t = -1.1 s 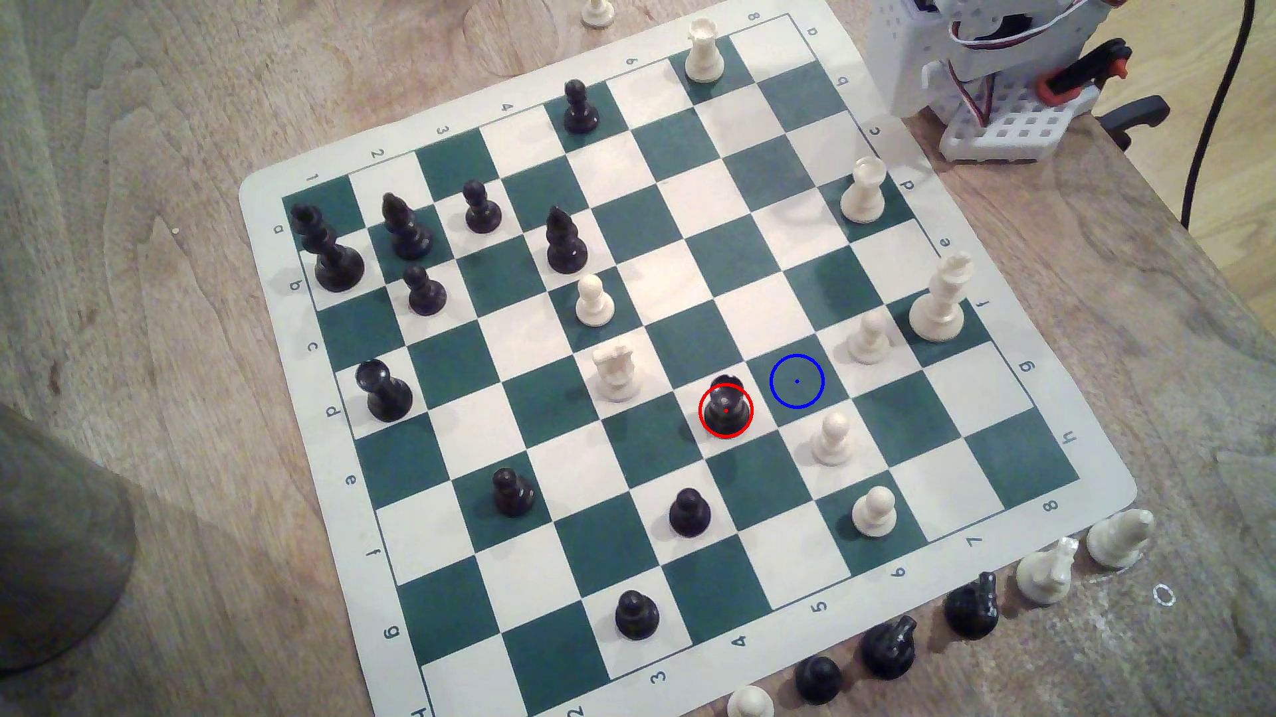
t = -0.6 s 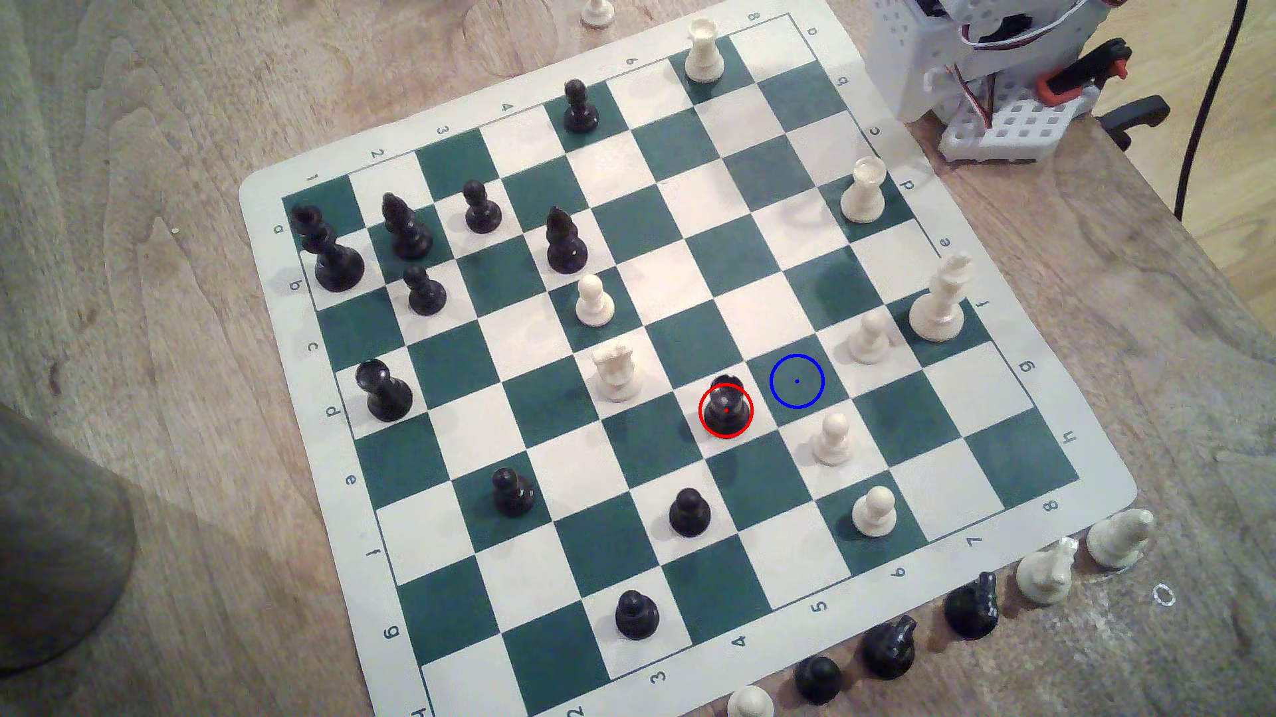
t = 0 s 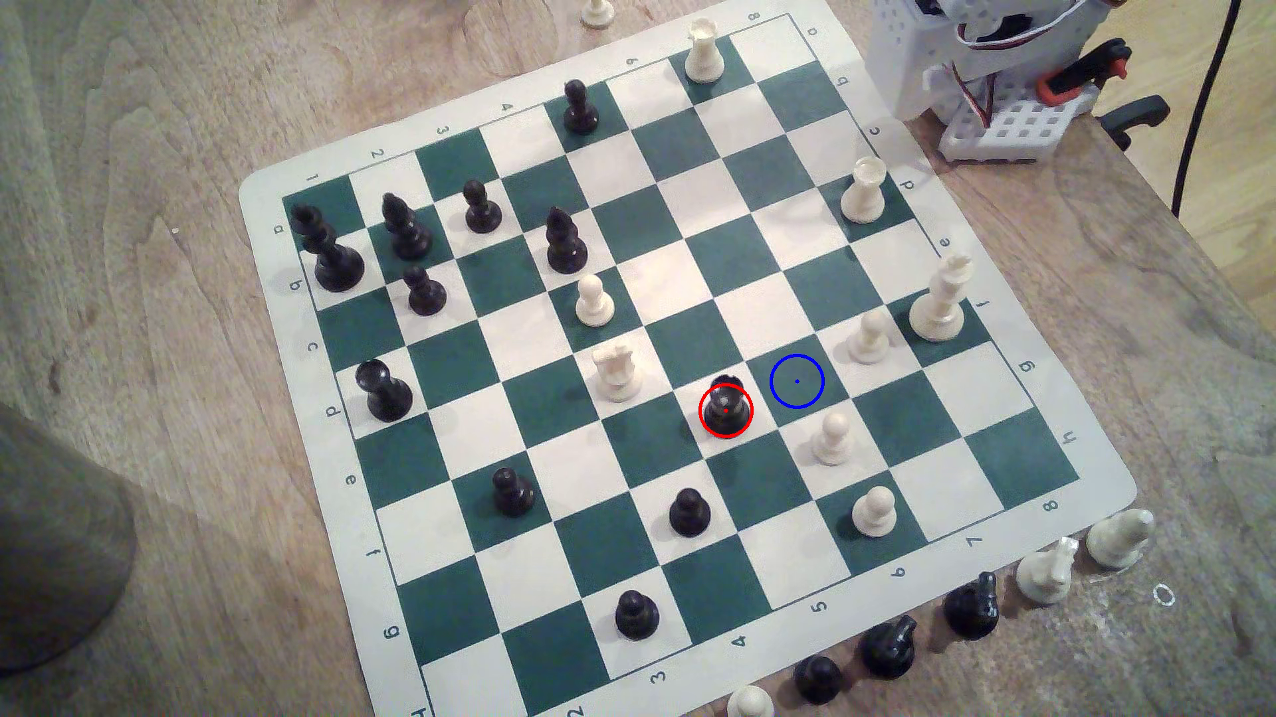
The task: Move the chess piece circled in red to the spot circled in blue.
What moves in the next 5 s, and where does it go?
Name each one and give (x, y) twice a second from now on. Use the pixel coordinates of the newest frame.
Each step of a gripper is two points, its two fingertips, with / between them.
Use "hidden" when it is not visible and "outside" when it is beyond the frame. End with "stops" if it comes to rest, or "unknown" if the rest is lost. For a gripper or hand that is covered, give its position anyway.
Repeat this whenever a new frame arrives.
black chess piece: (726, 404) (726, 404) (726, 404) (726, 404) (726, 404) (726, 404) (726, 404) (717, 399) (726, 376) (775, 355) (795, 378)
white and orange robot gripper: outside outside (680, 34)/(704, 46) (746, 305)/(770, 307) (735, 339)/(760, 349) (724, 372)/(751, 390) (714, 406)/(742, 432) (709, 395)/(724, 412) (716, 370)/(732, 385) (765, 347)/(781, 362) (784, 372)/(803, 392)

